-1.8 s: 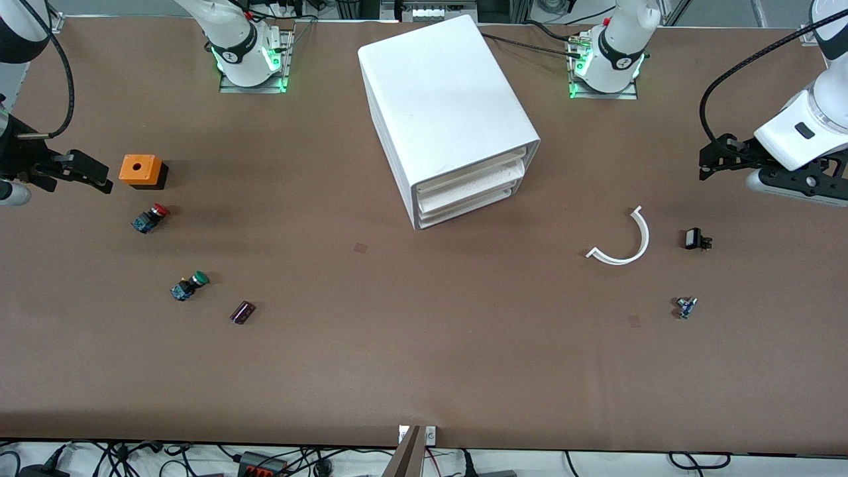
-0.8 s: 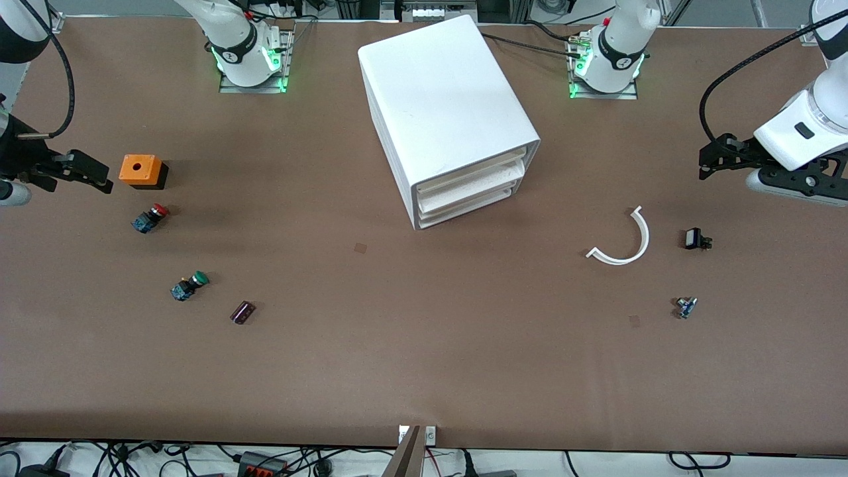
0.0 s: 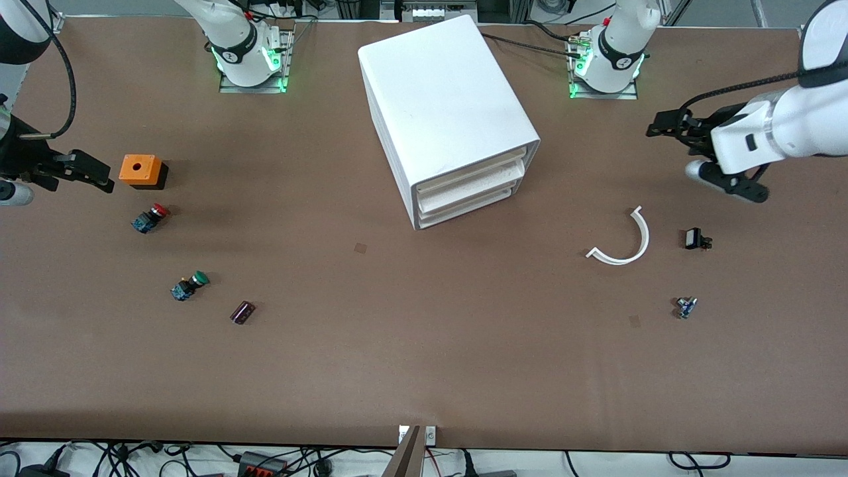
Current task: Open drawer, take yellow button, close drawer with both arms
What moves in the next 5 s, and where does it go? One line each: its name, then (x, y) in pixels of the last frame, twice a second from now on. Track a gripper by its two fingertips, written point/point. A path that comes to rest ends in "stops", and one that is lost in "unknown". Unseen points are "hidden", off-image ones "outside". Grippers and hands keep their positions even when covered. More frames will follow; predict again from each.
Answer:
white drawer: (448, 119) (448, 119) (448, 119) (448, 119) (448, 119) (450, 123) (465, 152) (480, 180) stops
robot's left gripper: (649, 132)/(688, 149) (595, 164)/(615, 187) (541, 180)/(545, 201) (499, 164)/(499, 183) (491, 158)/(491, 164) (491, 160)/(491, 164) (513, 193)/(513, 197) (526, 220)/(526, 224) (554, 222)/(562, 240) (609, 218)/(638, 236) (657, 262)/(703, 281)
robot's right gripper: (57, 186)/(109, 188) (111, 194)/(160, 191) (142, 203)/(188, 199) (164, 219)/(209, 212) (162, 220)/(207, 214) (202, 228)/(250, 216) (265, 239)/(313, 226) (347, 233)/(394, 218) (401, 223)/(448, 213) (448, 209)/(493, 200) (459, 216)/(502, 208)

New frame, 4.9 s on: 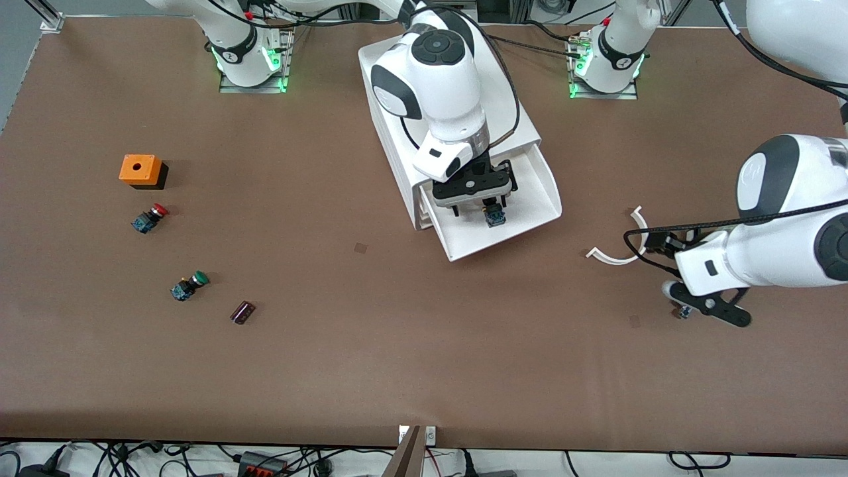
white drawer: (480, 180) (480, 180) (480, 180) (480, 180) (480, 180) (480, 180) (480, 180) (480, 180) (480, 180) (473, 170) (458, 142)
yellow push button: (493, 207) (493, 207) (493, 207) (492, 208) (492, 210) (487, 214) (419, 235) (333, 263) (288, 267) (272, 264) (281, 259)
robot's left gripper: (650, 248)/(694, 267) (667, 282)/(716, 291) (668, 285)/(716, 289) (665, 283)/(714, 288) (664, 282)/(711, 287) (664, 276)/(711, 281) (652, 265)/(698, 268) (585, 271)/(627, 263) (526, 271)/(565, 260) (492, 246)/(529, 234) (473, 214)/(510, 203)
robot's right gripper: (458, 214)/(501, 206) (464, 220)/(505, 212) (472, 218)/(508, 210) (477, 221)/(508, 214) (485, 222)/(503, 217) (480, 225)/(499, 221) (422, 240)/(444, 239) (321, 269)/(341, 270) (264, 276)/(282, 275) (266, 276)/(283, 273) (271, 270)/(287, 266)

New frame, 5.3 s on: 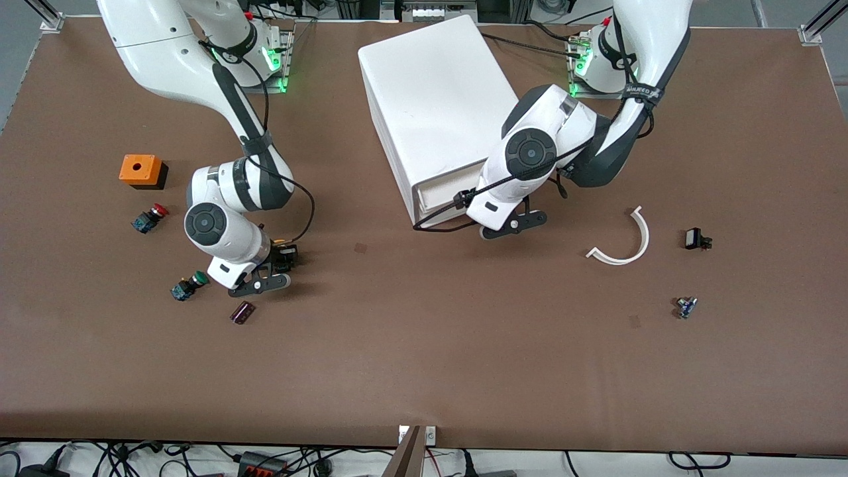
robot's left gripper: (466, 203)/(503, 192) (460, 188)/(497, 177) (464, 191)/(501, 180) (530, 228)/(573, 222) (639, 228)/(689, 227) (701, 182)/(756, 186) (693, 174)/(746, 179) stops
robot's right gripper: (269, 268)/(288, 264) (229, 271)/(268, 264) (189, 264)/(232, 258) (136, 252)/(184, 249) (74, 232)/(126, 234) (16, 207)/(68, 211) (26, 194)/(79, 197) (38, 181)/(89, 184) stops

